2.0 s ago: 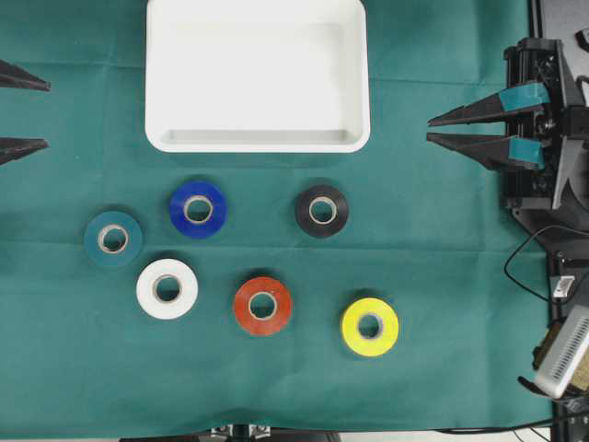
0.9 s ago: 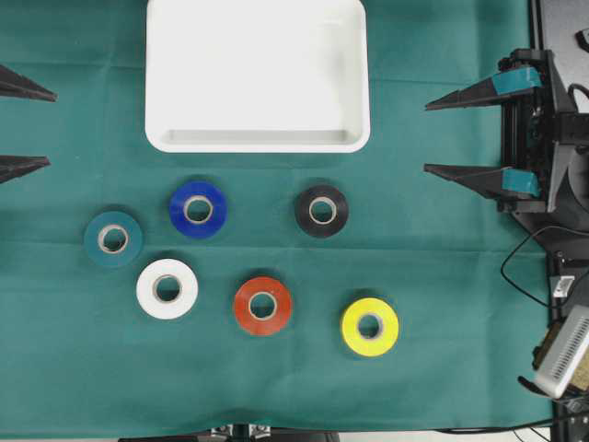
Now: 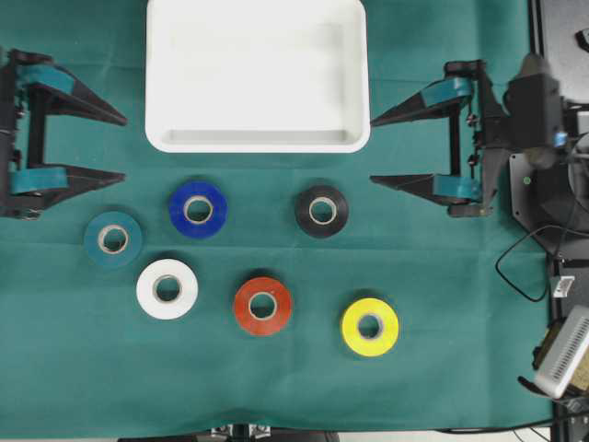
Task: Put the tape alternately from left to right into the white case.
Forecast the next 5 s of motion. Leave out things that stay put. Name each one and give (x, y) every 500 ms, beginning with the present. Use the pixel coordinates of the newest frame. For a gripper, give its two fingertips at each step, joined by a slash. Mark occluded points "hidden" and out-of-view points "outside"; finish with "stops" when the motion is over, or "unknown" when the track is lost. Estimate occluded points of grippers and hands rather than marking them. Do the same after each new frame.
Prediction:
robot's left gripper: (125, 124)/(123, 180) (158, 137)/(158, 189) (160, 138)/(160, 189) (160, 136)/(161, 187) (160, 136)/(161, 187) (160, 132)/(161, 182) (158, 128)/(160, 178) stops
robot's right gripper: (379, 181)/(377, 116) (341, 190)/(343, 130) (323, 193)/(326, 135) (328, 203)/(328, 144) (356, 246)/(348, 186) (356, 248)/(348, 191) (336, 254)/(330, 200) (331, 256)/(327, 204) (329, 245)/(327, 210) (327, 235)/(326, 220) (325, 232)/(324, 216)

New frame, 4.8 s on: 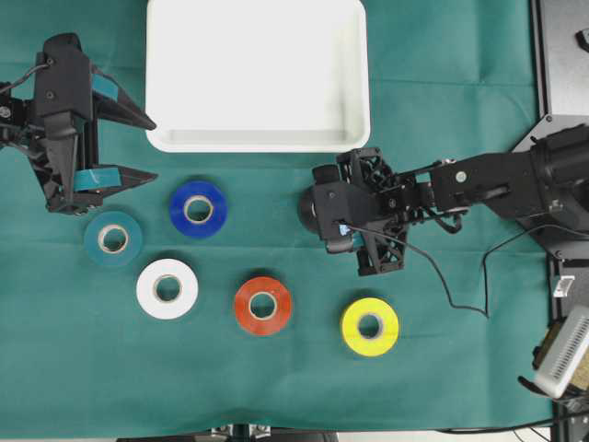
black tape roll: (324, 209) (320, 201) (316, 160) (320, 126) (322, 107) (320, 110) stops
robot's left gripper: (155, 129)/(157, 179) (154, 130)/(156, 180) (153, 130)/(155, 180) (152, 130)/(154, 180) (152, 130)/(154, 180) (151, 130)/(154, 180) (151, 130)/(153, 180) (149, 132)/(151, 181) (148, 132)/(151, 181) (147, 132)/(149, 182) (145, 154)/(144, 203)
robot's right gripper: (327, 234)/(326, 219) (324, 230)/(323, 213) (317, 186)/(317, 170) (321, 132)/(323, 117) (320, 131)/(323, 115) (320, 131)/(323, 115) (318, 147)/(326, 100) (320, 154)/(326, 104) (317, 234)/(309, 180) (323, 243)/(317, 192) (323, 243)/(316, 193)

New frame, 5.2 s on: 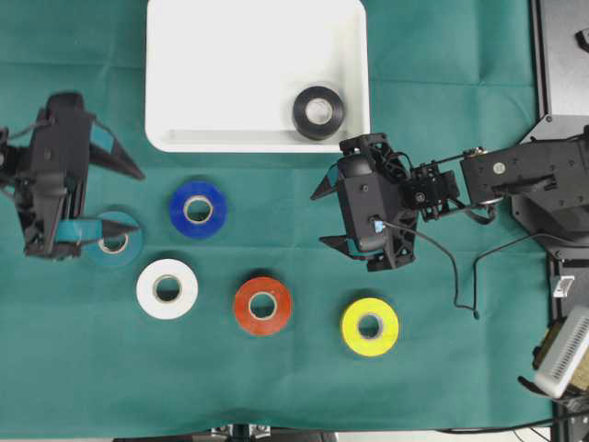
white tape roll: (167, 289) (167, 289) (167, 289) (167, 289) (167, 289) (167, 288) (165, 285) (170, 290) (178, 286) (190, 239) (203, 174)
robot's left gripper: (143, 180)/(138, 230) (146, 223)/(139, 272) (160, 232)/(163, 277) (165, 237)/(169, 281) (162, 242)/(168, 284) (162, 243)/(169, 283) (165, 263)/(166, 267) (168, 264)/(169, 269) (176, 275)/(177, 280) (193, 217)/(193, 222) (205, 145)/(205, 150)

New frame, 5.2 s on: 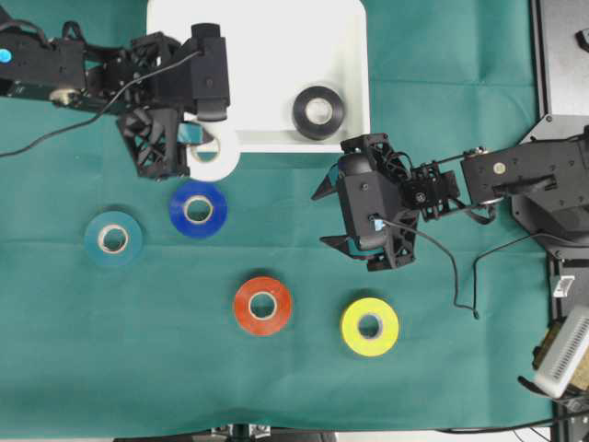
white tape roll: (208, 150) (240, 116) (257, 109) stops
robot's left gripper: (212, 125)/(212, 130) (248, 90)/(248, 95) (264, 87)/(264, 92) (264, 79)/(263, 99) (265, 69)/(264, 106) (253, 89)/(250, 127) (216, 146)/(207, 185) (182, 180)/(176, 218) (171, 190)/(164, 228) stops
robot's right gripper: (323, 244)/(317, 193) (323, 243)/(317, 193) (324, 244)/(318, 194) (323, 244)/(318, 194) (324, 244)/(318, 194) (323, 244)/(318, 194) (323, 244)/(317, 194) (324, 244)/(318, 194) (323, 244)/(317, 194) (313, 271)/(306, 220) (274, 298)/(267, 248)

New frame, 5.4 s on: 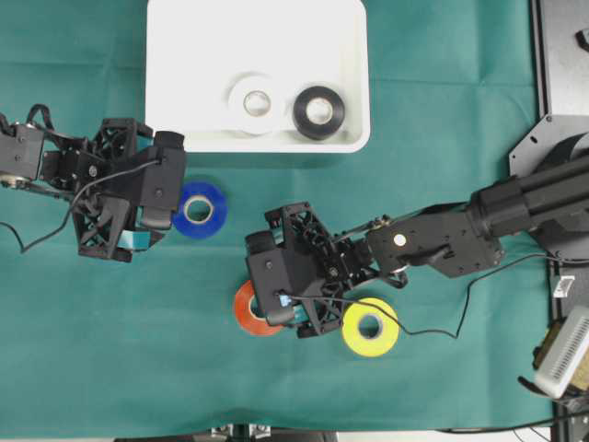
red tape roll: (262, 306) (264, 305) (266, 305) (265, 301) (266, 284) (262, 225) (262, 157) (261, 88) (260, 43) stops
robot's right gripper: (260, 310)/(253, 260) (262, 308)/(257, 260) (258, 292)/(256, 275) (253, 292)/(251, 274) (261, 281)/(258, 262) (254, 208)/(255, 190) (252, 100)/(255, 82) (260, 42)/(266, 25) (261, 30)/(267, 14) (256, 43)/(272, 1) (261, 72)/(273, 28)

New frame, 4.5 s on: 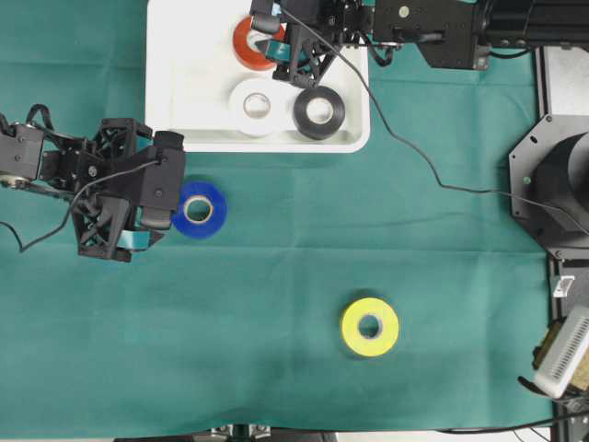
robot's left gripper: (170, 191)/(164, 229) (170, 191)/(163, 229) (170, 191)/(163, 228) (170, 191)/(164, 229) (170, 190)/(163, 228) (169, 191)/(162, 229) (125, 196)/(122, 234) (113, 197)/(111, 234) (114, 201)/(113, 236) (118, 203)/(117, 236) (118, 217)/(118, 221)
robot's right gripper: (256, 43)/(272, 1) (261, 74)/(273, 31) (268, 143)/(272, 96) (278, 199)/(275, 153) (294, 209)/(295, 164) stops

